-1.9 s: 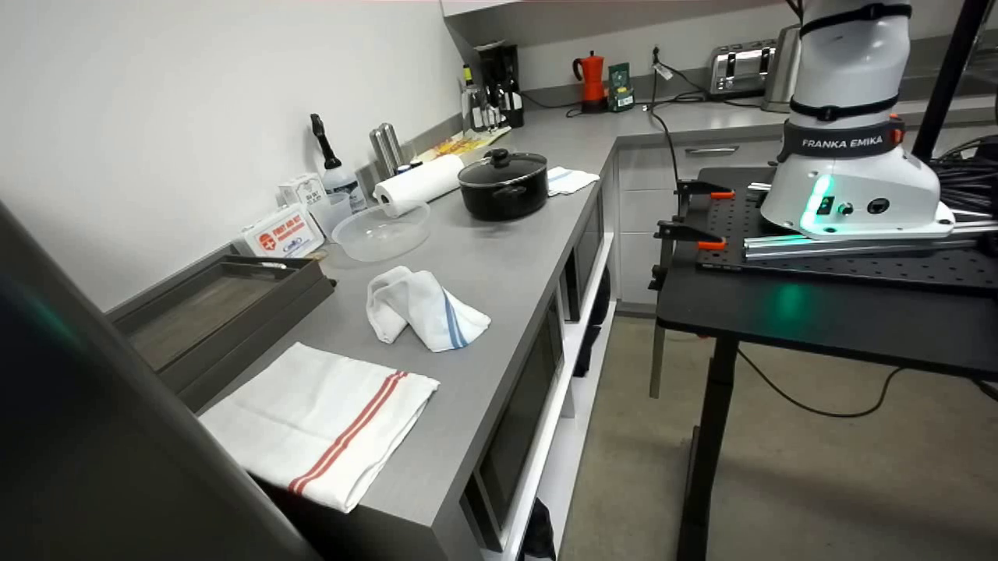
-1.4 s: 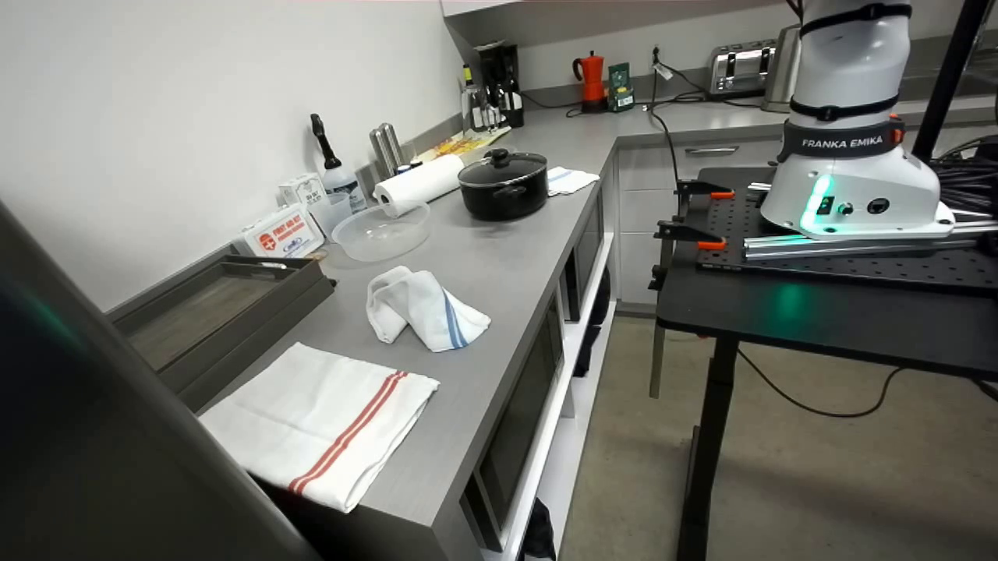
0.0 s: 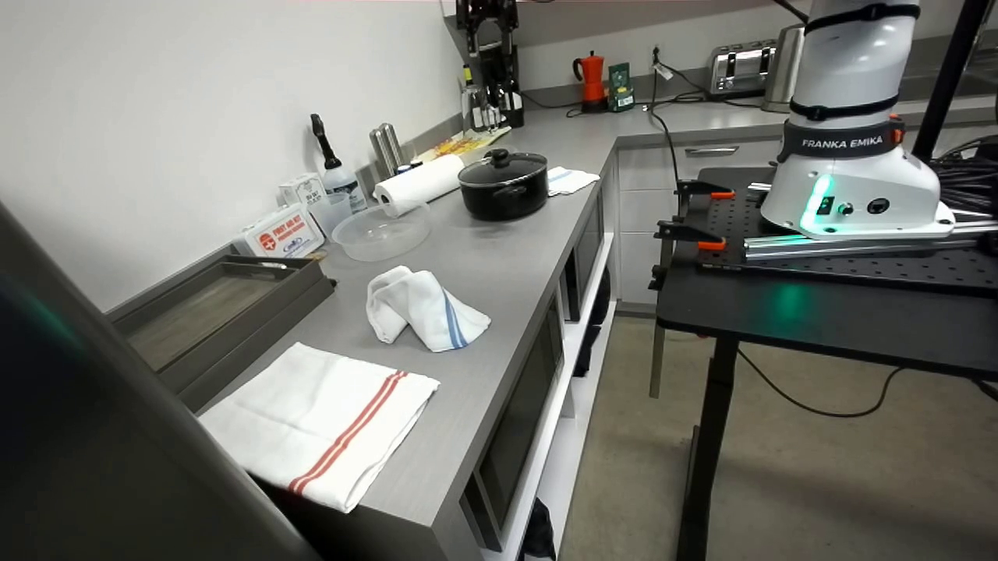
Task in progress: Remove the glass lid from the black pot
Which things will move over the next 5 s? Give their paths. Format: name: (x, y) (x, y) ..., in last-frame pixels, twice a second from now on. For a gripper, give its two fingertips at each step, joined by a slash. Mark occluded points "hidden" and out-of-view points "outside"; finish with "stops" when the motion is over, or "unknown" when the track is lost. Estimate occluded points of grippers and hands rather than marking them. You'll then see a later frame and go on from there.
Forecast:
gripper: (505, 54)/(476, 58) (501, 78)/(468, 83) (499, 101)/(466, 107) (505, 113)/(474, 120) (507, 118)/(475, 125) (510, 130)/(478, 137) (514, 143)/(483, 150) (517, 149)/(486, 156) (519, 153)/(488, 160) (518, 153)/(487, 160) (509, 156)/(493, 159)

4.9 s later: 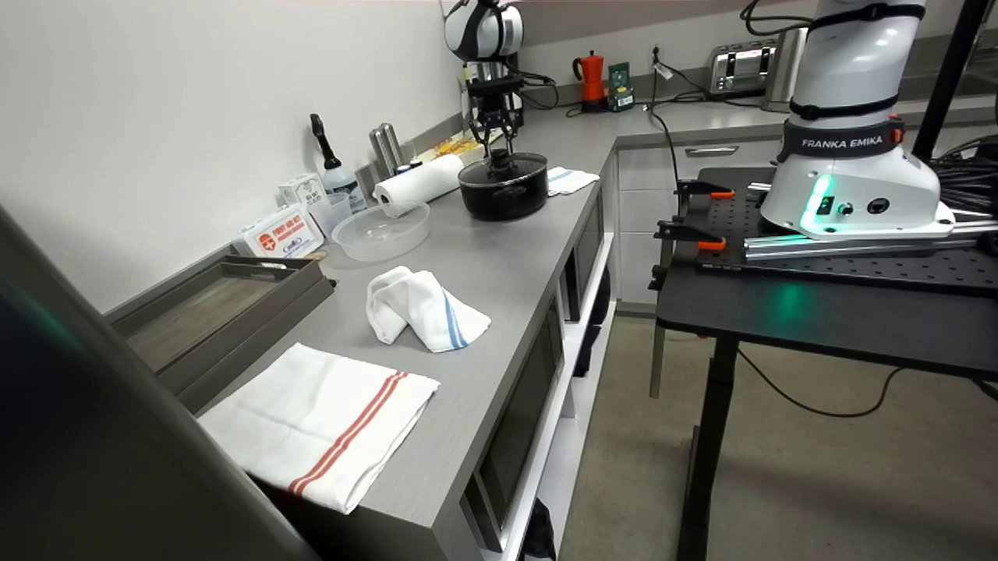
glass lid with black knob: (502, 168) (501, 168) (497, 154) (488, 143) (478, 148) (470, 157) (466, 176) (466, 201) (468, 221) (468, 233) (466, 243)
gripper: (510, 155)/(492, 159) (509, 156)/(493, 159) (503, 142)/(487, 145) (495, 120)/(478, 123) (485, 127)/(468, 130) (473, 137)/(457, 143) (468, 158)/(453, 165) (466, 182)/(452, 191) (468, 203)/(455, 213) (468, 214)/(455, 224) (466, 224)/(455, 234)

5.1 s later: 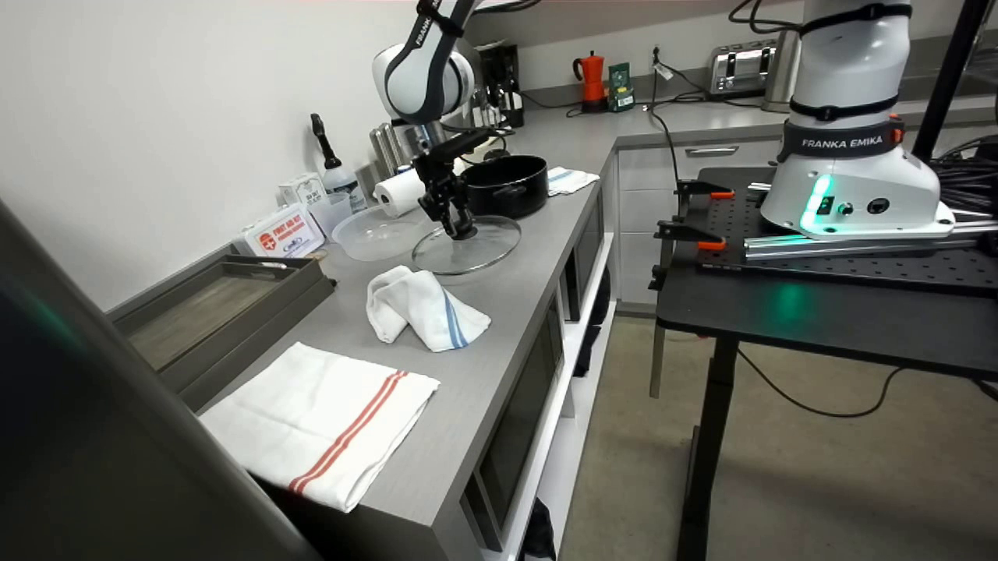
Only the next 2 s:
gripper: (467, 226)/(454, 235) (467, 236)/(455, 245) (466, 240)/(454, 249) (463, 229)/(441, 245) (453, 218)/(428, 234)

